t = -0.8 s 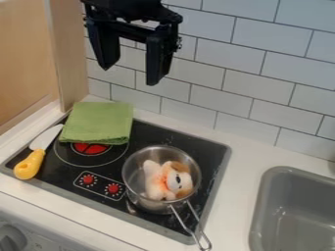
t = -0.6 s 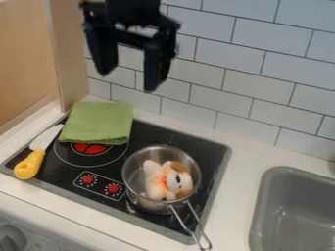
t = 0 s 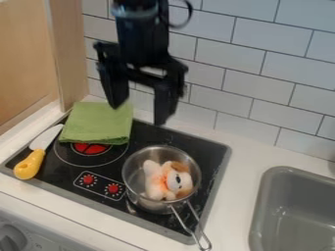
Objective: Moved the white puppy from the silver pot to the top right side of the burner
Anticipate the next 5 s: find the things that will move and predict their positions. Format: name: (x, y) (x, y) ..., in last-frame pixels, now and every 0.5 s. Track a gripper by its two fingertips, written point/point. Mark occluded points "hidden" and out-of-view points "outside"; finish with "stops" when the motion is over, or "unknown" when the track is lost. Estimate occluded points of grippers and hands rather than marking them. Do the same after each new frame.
white plush puppy: (167, 181) (168, 181) (168, 182) (169, 183) (170, 190) (178, 179) (187, 162) (199, 137) (197, 139) (194, 151) (195, 154)
silver pot with wire handle: (163, 182) (163, 182) (163, 182) (163, 182) (163, 189) (162, 197) (162, 201) stops
black robot gripper: (118, 107)/(161, 124) (132, 135)/(170, 152) (142, 160)/(175, 178) (151, 174)/(171, 185) (152, 185)/(162, 191) (157, 170)/(167, 176) (166, 151)/(175, 156) (178, 126)/(188, 131) (177, 128)/(187, 132) (174, 141)/(184, 146) (165, 140)/(185, 150)

